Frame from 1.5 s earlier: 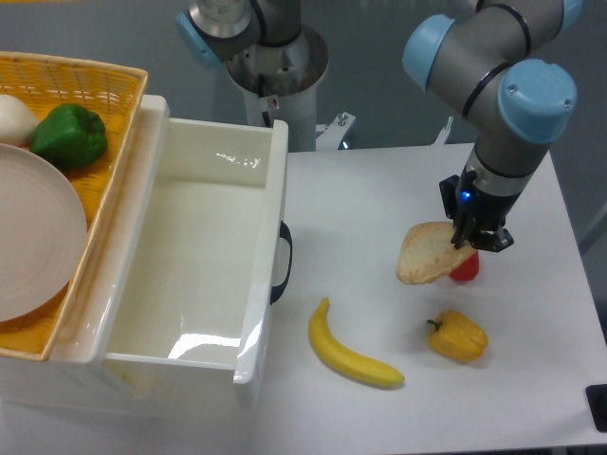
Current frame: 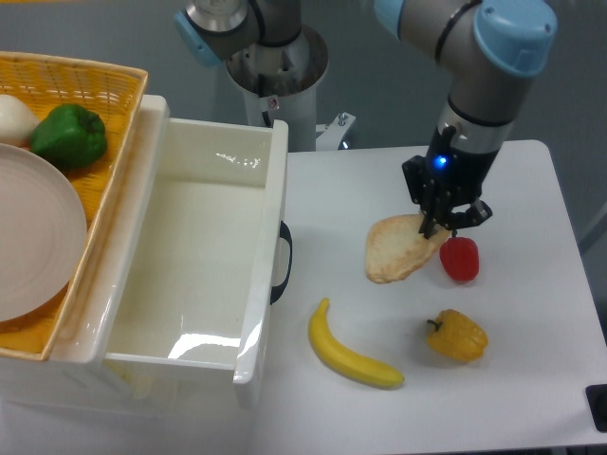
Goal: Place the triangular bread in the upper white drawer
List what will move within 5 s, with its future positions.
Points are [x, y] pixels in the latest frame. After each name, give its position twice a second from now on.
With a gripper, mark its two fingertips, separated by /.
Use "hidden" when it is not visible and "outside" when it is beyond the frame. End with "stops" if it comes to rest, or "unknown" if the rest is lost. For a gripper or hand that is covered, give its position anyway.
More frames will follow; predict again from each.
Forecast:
triangular bread: [402, 247] [356, 230] [305, 226] [251, 236] [218, 247] [214, 253] [231, 266] [237, 276] stops
gripper: [428, 232]/[428, 232] [387, 208]/[387, 208] [333, 206]/[333, 206] [277, 219]/[277, 219] [240, 234]/[240, 234] [234, 234]/[234, 234] [234, 242]/[219, 227] [246, 250]/[211, 217] [262, 250]/[223, 216] [349, 238]/[295, 204] [432, 213]/[377, 184]

